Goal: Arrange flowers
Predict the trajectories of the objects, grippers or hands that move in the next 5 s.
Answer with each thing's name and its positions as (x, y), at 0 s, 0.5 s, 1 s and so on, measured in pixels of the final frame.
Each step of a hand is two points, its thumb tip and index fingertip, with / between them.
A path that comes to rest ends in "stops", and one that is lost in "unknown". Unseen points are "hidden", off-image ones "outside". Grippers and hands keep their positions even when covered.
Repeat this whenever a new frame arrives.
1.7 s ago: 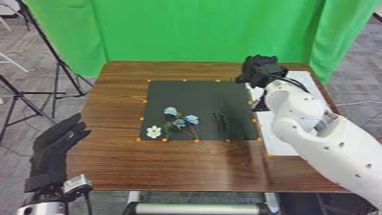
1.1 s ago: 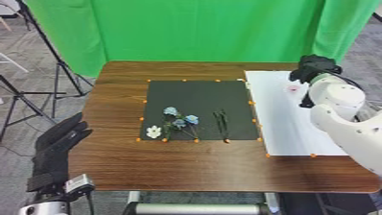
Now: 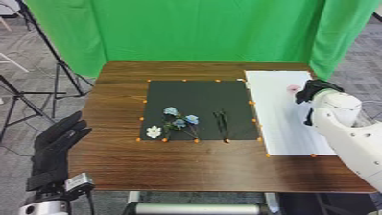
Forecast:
right hand: (297, 102)/(299, 95) (302, 107)/(301, 100) (304, 107)/(302, 102) (301, 98)/(300, 92) (267, 88)/(267, 82) (231, 95)/(230, 89) (220, 105)/(219, 98) (216, 112)/(214, 104) (214, 111)/(213, 102) (225, 105)/(227, 95) (257, 91)/(261, 80)

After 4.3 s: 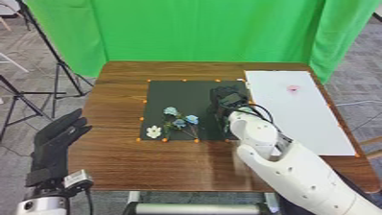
pink flower head: (293, 90) (293, 90) (293, 90) hidden hidden hidden hidden hidden (302, 93) hidden hidden
right hand: (213, 110)/(213, 101) (244, 97)/(247, 86) (275, 83)/(282, 71) (284, 90)/(286, 83) (282, 95)/(284, 88) (284, 98)/(285, 91) (285, 99)/(284, 93) (286, 97)/(284, 92) (292, 94)/(290, 89) (295, 103)/(294, 97) (296, 104)/(293, 98)

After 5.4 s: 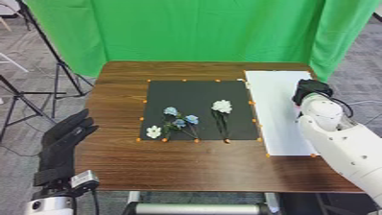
pink flower head: (300, 106) (280, 107) (261, 111) (243, 123) (238, 124) (235, 124) (235, 122) stops
left hand: (82, 130)/(88, 110) (80, 130)/(87, 110) (79, 130)/(86, 110) (79, 130)/(85, 110) (79, 130)/(85, 111) (78, 131)/(84, 111) (77, 132)/(83, 113) (76, 133)/(82, 114) (75, 130)/(80, 112) (64, 118)/(69, 102) (58, 115)/(65, 98)
right hand: (297, 105)/(294, 100) (279, 107)/(276, 103) (261, 112)/(258, 108) (245, 122)/(242, 117) (239, 123)/(236, 119) (237, 122)/(234, 117) (236, 116)/(241, 110) (240, 111)/(251, 103) (265, 109)/(276, 100) (278, 110)/(288, 100) (282, 109)/(292, 100)

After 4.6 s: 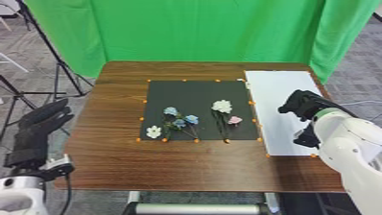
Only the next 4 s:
left hand: (61, 116)/(67, 100) (57, 115)/(64, 98) (54, 115)/(62, 97) (53, 116)/(61, 98) (53, 117)/(61, 99) (53, 118)/(60, 100) (52, 117)/(59, 99) (47, 111)/(54, 92) (42, 105)/(49, 86)
right hand: (279, 110)/(290, 100) (283, 109)/(293, 100) (285, 107)/(296, 99) (286, 106)/(296, 98) (286, 104)/(297, 97) (286, 103)/(298, 96) (287, 102)/(296, 95) (292, 95)/(294, 83) (298, 88)/(292, 72)

